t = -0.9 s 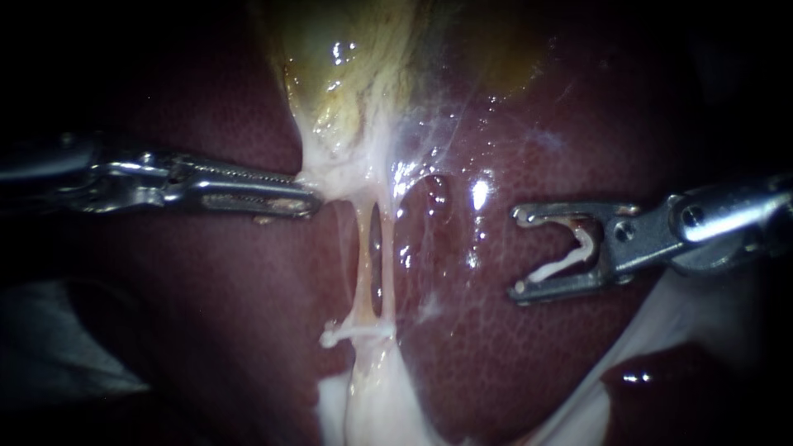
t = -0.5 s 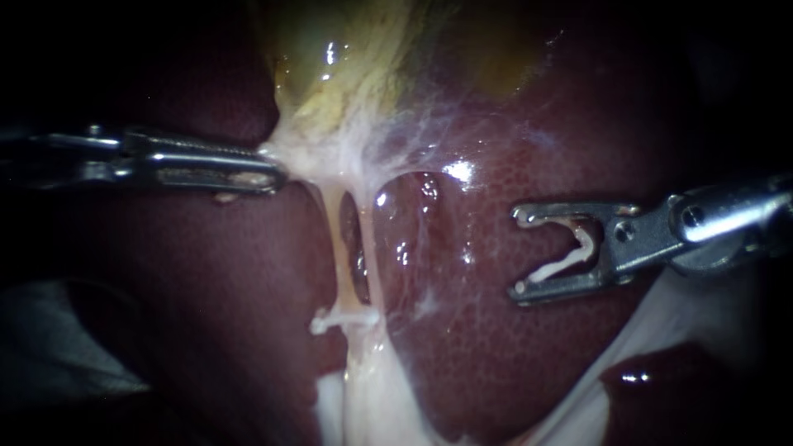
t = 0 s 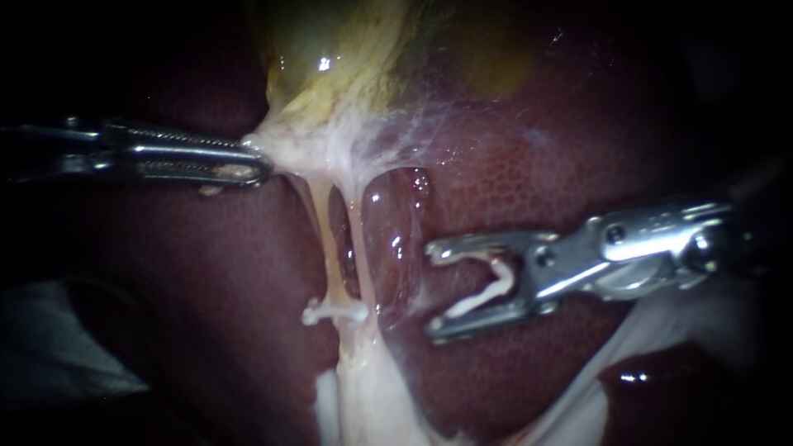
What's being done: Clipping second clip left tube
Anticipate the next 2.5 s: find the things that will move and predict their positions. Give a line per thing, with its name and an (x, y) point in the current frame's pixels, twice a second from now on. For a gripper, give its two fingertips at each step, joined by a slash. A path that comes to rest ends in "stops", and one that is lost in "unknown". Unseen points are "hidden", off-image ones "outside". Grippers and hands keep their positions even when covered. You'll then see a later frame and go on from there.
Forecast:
white surgical clip: (481, 284) (389, 284) (368, 281) (351, 283) (340, 289) (329, 296)
white surgical clip: (333, 312) (335, 312) (335, 313) (336, 316) (336, 324) (336, 331)
right gripper: (428, 251)/(429, 333) (346, 255)/(338, 326) (324, 254)/(318, 323) (306, 260)/(302, 321) (294, 276)/(294, 321) (282, 292)/(285, 321)

